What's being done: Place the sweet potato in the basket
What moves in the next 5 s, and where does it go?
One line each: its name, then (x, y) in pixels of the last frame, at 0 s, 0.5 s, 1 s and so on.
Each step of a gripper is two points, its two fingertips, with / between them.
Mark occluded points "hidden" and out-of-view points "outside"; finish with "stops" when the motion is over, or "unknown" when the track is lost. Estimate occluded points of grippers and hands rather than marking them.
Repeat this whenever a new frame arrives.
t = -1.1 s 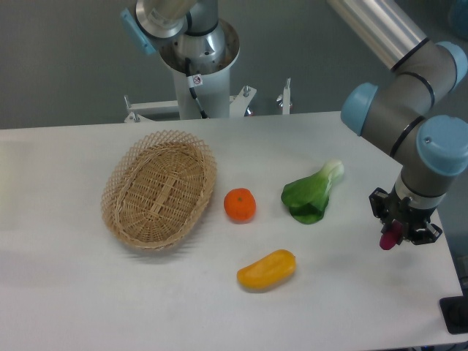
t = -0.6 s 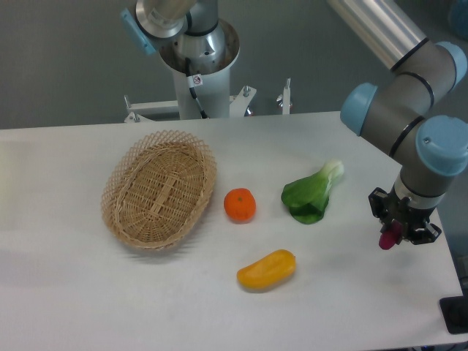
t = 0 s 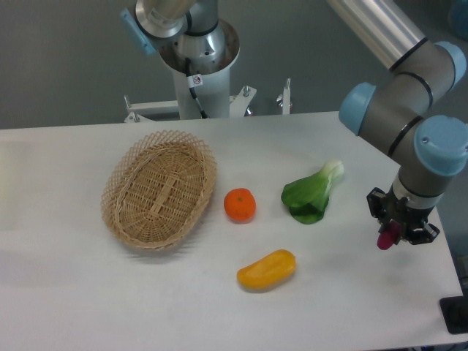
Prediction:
purple sweet potato: (396, 232) (377, 235) (340, 238) (297, 236) (251, 223) (205, 209) (178, 195) (169, 195) stops
gripper: (398, 239)/(385, 230) (378, 241)/(366, 233) (339, 249)/(327, 241) (295, 248)/(284, 240) (250, 234)/(240, 225) (198, 219)/(190, 209) (172, 202)/(166, 191) (164, 199)/(156, 183) (167, 208)/(151, 176) (186, 221)/(167, 191) (245, 230)/(219, 201)

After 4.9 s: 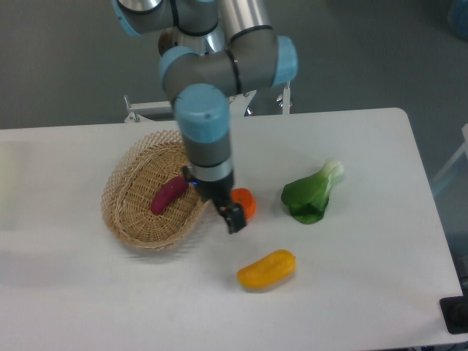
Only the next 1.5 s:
gripper: (229, 229)/(205, 200) (308, 237)/(279, 209) (363, 237)/(330, 208) (392, 238)/(356, 210)

